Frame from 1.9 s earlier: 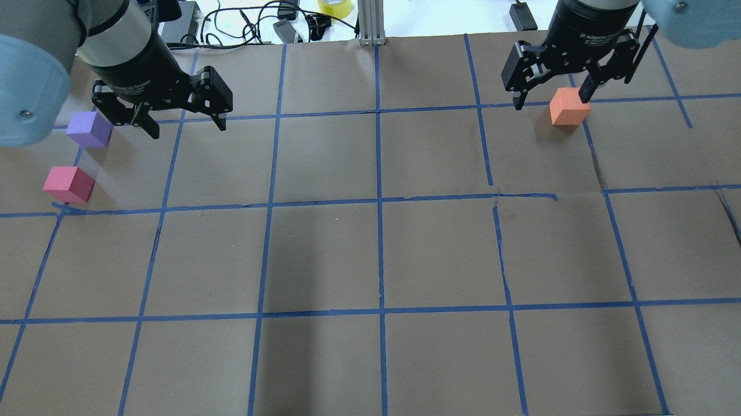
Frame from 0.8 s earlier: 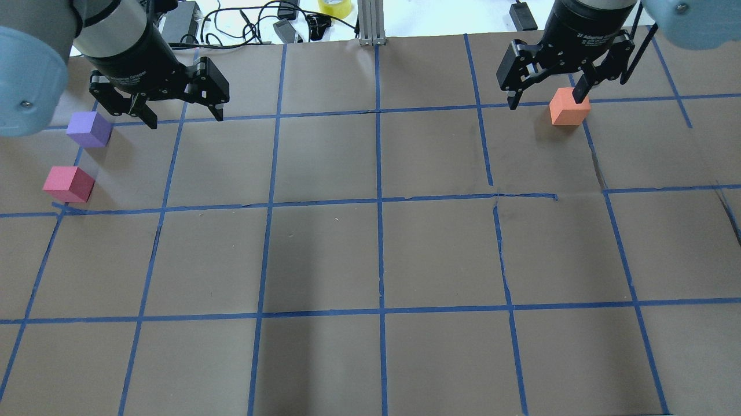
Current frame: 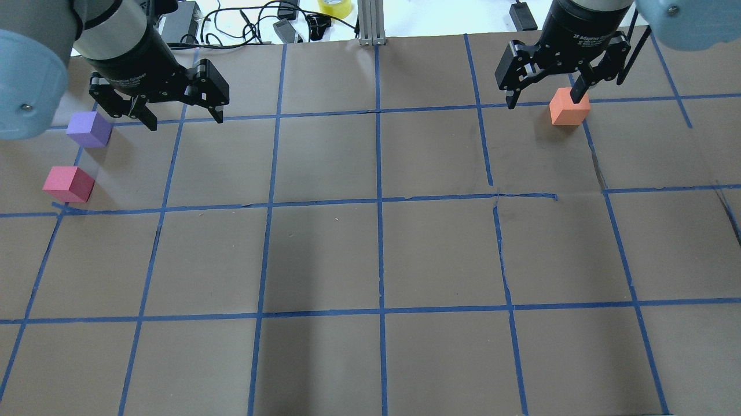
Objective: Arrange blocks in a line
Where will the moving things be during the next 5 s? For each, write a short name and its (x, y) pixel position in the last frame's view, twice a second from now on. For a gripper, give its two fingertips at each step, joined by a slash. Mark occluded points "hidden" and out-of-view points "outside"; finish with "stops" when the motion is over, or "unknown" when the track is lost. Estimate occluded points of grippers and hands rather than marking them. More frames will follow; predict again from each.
robot's right gripper: (515, 103)/(575, 98) (537, 89)/(597, 84) (570, 73)/(627, 71) (576, 74)/(625, 76) (565, 93)/(611, 95) (563, 102)/(606, 104) (558, 104)/(599, 107) (554, 104)/(594, 107) (555, 103)/(595, 106) (556, 103)/(594, 106) (562, 100)/(587, 103)

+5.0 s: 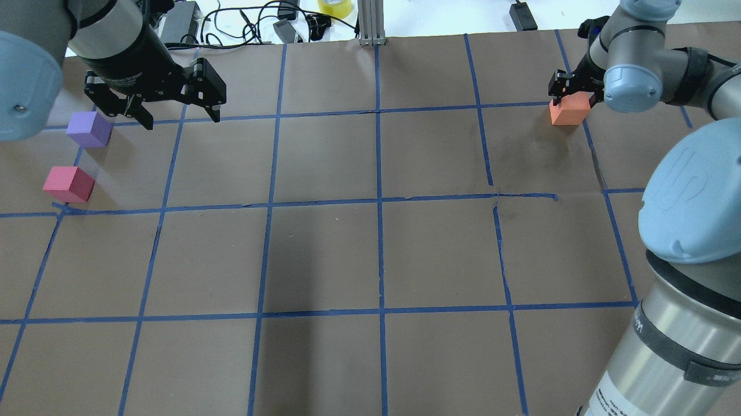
orange block: (570, 106) (571, 95) (541, 85) (463, 95) (396, 122) (372, 140) (364, 150) stops
robot's left gripper: (154, 125)/(215, 117) (154, 126)/(215, 118) (155, 126)/(216, 118) (157, 126)/(217, 119) (157, 127)/(217, 119) (156, 126)/(217, 119) (158, 125)/(218, 117) (157, 126)/(218, 119) (156, 127)/(217, 119) (172, 126)/(229, 118) (207, 125)/(256, 117)
robot's right gripper: (561, 101)/(587, 103) (573, 88)/(596, 90) (544, 76)/(567, 76) (454, 88)/(476, 86) (386, 116)/(408, 114) (360, 137)/(382, 137) (354, 149)/(375, 149) (348, 151)/(379, 151) (349, 141)/(391, 141) (365, 113)/(414, 114) (399, 105)/(455, 102)

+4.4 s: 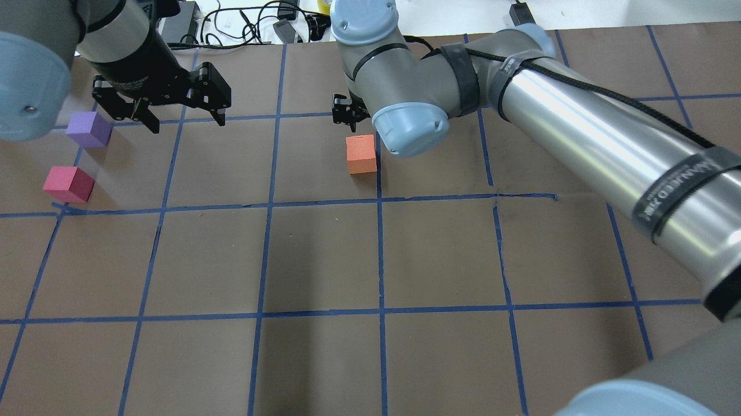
orange block: (361, 154) (361, 154) (361, 154) (361, 154) (361, 154) (361, 154) (361, 154) (360, 152) (352, 148) (278, 132) (156, 117)
robot's left gripper: (167, 128)/(225, 120) (200, 123)/(251, 115) (254, 128)/(297, 120) (312, 135)/(353, 128) (333, 143)/(372, 137) (338, 152)/(377, 146) (341, 155)/(379, 149) (348, 152)/(376, 148) (337, 144)/(360, 142) (253, 121)/(278, 119) (141, 111)/(167, 111)
robot's right gripper: (362, 118)/(410, 119) (391, 108)/(446, 106) (427, 93)/(485, 87) (450, 84)/(508, 80) (485, 94)/(544, 87) (514, 112)/(573, 106) (517, 119)/(577, 115) (510, 131)/(570, 133) stops

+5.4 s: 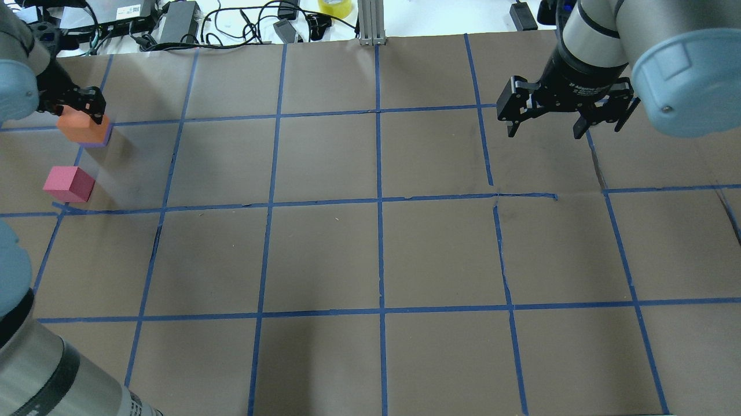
orange block: (82, 124) (67, 131) (52, 139) (54, 143) (57, 143) (63, 146) (71, 149) (76, 152) stops
robot's left gripper: (75, 119)/(101, 119) (37, 128)/(61, 127) (35, 137)/(57, 134) (43, 143)/(65, 141) (48, 143)/(69, 141) (58, 145)/(79, 144) (62, 148)/(83, 147) (66, 151)/(86, 150) (68, 152)/(89, 151) (70, 153)/(91, 152) (71, 154)/(95, 154)

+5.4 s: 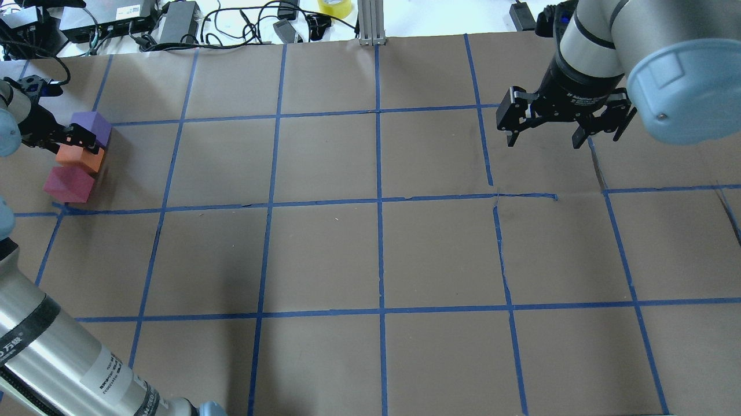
robot's left gripper: (60, 151)/(95, 150) (39, 126)/(77, 126) outside/(18, 102) outside/(52, 88) (76, 100)/(136, 105) (88, 104)/(148, 107) (119, 106)/(179, 102) (140, 108)/(201, 102) (159, 112)/(218, 105) (163, 114)/(221, 108) (169, 113)/(226, 107)

